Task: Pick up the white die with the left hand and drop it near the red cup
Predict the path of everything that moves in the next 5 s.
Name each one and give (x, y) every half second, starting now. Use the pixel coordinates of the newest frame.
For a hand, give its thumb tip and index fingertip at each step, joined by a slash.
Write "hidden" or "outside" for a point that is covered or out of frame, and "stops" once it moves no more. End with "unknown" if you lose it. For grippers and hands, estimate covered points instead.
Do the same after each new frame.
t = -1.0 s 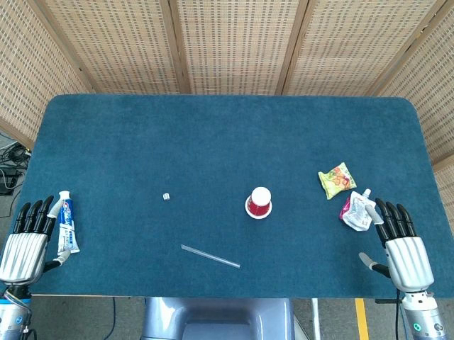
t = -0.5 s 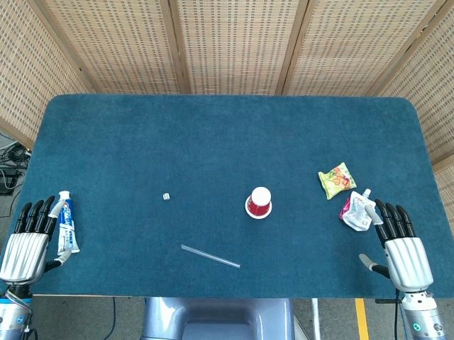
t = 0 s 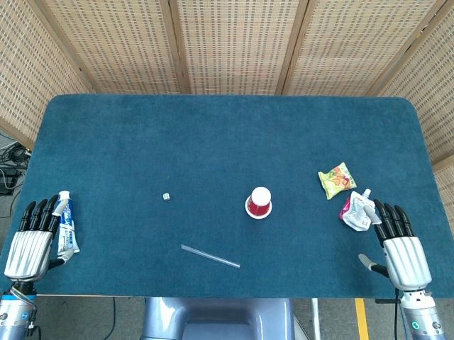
white die: (166, 197) (166, 197) (166, 197) (166, 197) (166, 197) (166, 197) (166, 197) (167, 197) (171, 192) (181, 186) (199, 189)
left robot hand: (73, 249)/(67, 200) (92, 225)/(90, 184) (127, 204)/(127, 181) (151, 198)/(152, 183) (158, 202)/(160, 189) (163, 203)/(165, 191) (166, 203)/(167, 192) (167, 202)/(168, 193) (170, 197)/(172, 188) (179, 191)/(181, 182) (189, 194)/(194, 176)
right robot hand: (359, 255)/(365, 206) (361, 253)/(369, 204) (360, 253)/(367, 204) (365, 251)/(375, 201) (365, 251)/(376, 200) (366, 251)/(378, 200) (367, 251)/(379, 200) stops

